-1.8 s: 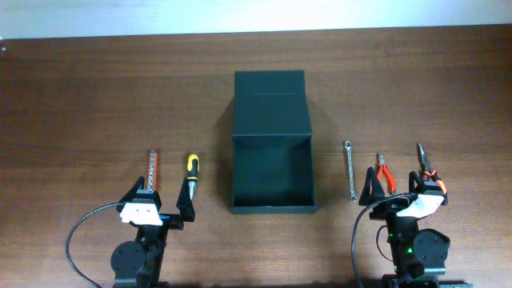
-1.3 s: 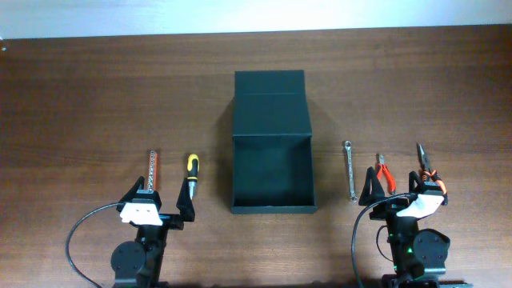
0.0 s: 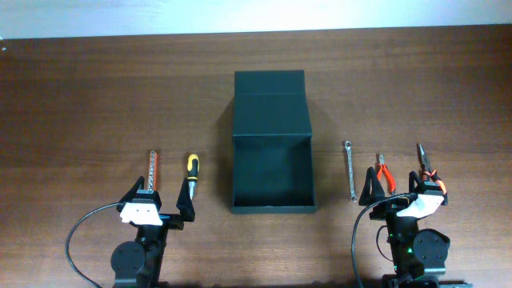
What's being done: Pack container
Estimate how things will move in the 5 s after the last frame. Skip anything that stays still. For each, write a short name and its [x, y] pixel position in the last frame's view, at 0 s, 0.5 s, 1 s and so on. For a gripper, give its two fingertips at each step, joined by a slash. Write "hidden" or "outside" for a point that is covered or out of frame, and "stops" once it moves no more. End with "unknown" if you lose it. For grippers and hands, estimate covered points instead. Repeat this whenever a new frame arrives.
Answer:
robot's right gripper: [371, 170]/[409, 173] [370, 170]/[408, 173] [364, 174]/[402, 170] [375, 152]/[422, 153] [360, 152]/[401, 157] [353, 142]/[391, 145] [349, 143]/[389, 141] [339, 163]/[376, 163] [332, 153]/[368, 154] [332, 162]/[367, 163] [331, 156]/[366, 157]

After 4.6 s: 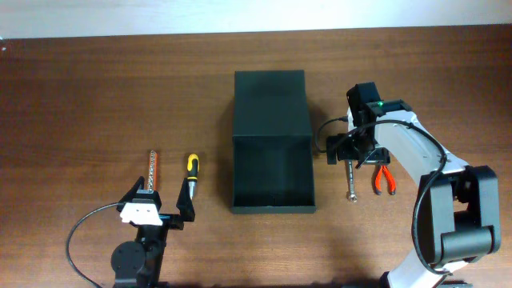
silver wrench: [350, 171] [350, 171] [350, 171] [350, 171] [350, 171] [351, 174] [358, 132] [304, 143] [280, 162] [275, 168] [275, 171]
robot's right gripper: [331, 160]/[367, 161] [330, 159]/[366, 160] [330, 165]/[364, 165] [329, 165]/[364, 164] [342, 163]/[351, 163] [347, 165]/[348, 165] [358, 118]/[358, 118] [286, 136]/[286, 136] [266, 158]/[266, 158] [265, 164]/[265, 164] [266, 166]/[267, 166]

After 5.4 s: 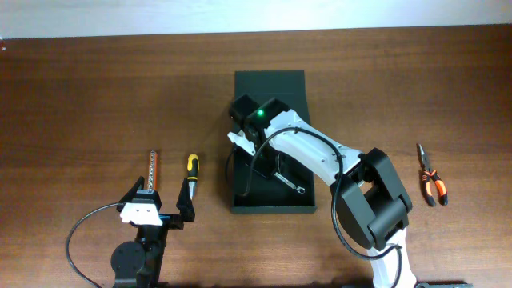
silver wrench: [276, 174] [269, 186] stops
robot's right gripper: [268, 170]/[268, 170] [264, 179]/[274, 166] [256, 161]/[281, 133] [319, 103]/[363, 85] [403, 179]/[460, 178] [393, 180]/[445, 184] [359, 171]/[400, 175] [350, 163]/[388, 165] [347, 177]/[384, 179] [351, 175]/[389, 178] [350, 172]/[387, 176]

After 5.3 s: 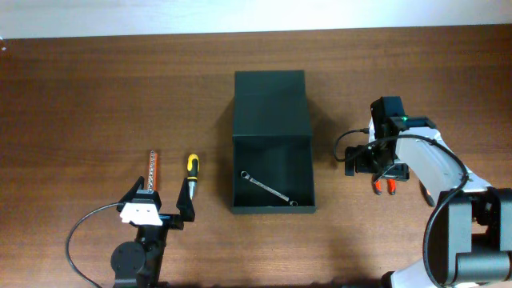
small red-handled cutting pliers: [384, 175] [384, 175] [384, 175] [384, 175] [384, 175] [384, 175] [384, 175] [382, 175] [378, 173] [373, 172] [351, 162]
robot's right gripper: [349, 172]/[386, 176] [348, 175]/[384, 179] [347, 177]/[383, 181] [347, 175]/[383, 180] [347, 175]/[383, 180] [348, 174]/[384, 179] [348, 173]/[384, 178] [347, 175]/[383, 180] [349, 175]/[380, 180] [361, 177]/[368, 178] [365, 178]/[365, 178]

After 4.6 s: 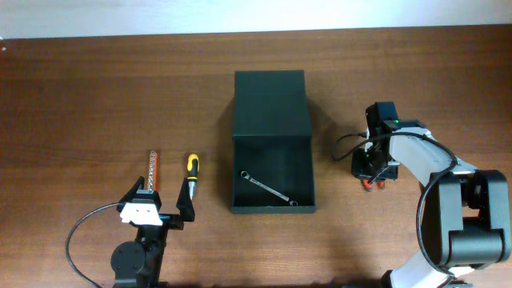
small red-handled cutting pliers: [372, 172] [346, 159] [320, 147] [297, 145] [279, 161] [275, 175] [274, 177] stops
robot's right gripper: [363, 177]/[366, 178] [366, 178]/[367, 178] [353, 130]/[353, 129] [279, 155]/[279, 155] [275, 167]/[275, 167] [276, 183]/[277, 183] [274, 184]/[277, 182] [267, 192]/[288, 177] [267, 135]/[303, 111] [388, 139]/[442, 138] [440, 171]/[491, 193]

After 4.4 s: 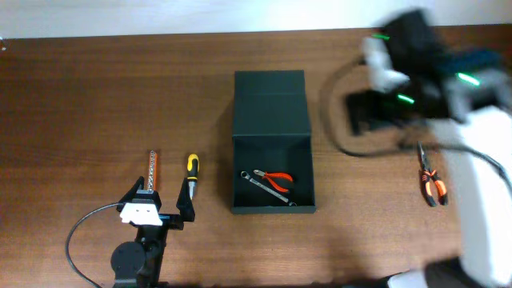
robot's right gripper: [352, 121]/[401, 112] [432, 181]/[484, 201] [475, 186]/[502, 229] [464, 185]/[493, 222] [449, 174]/[484, 201] [411, 166]/[452, 170] [408, 176]/[447, 179] [403, 181]/[441, 185] [400, 185]/[437, 188] [399, 184]/[436, 187] [396, 187]/[432, 191]

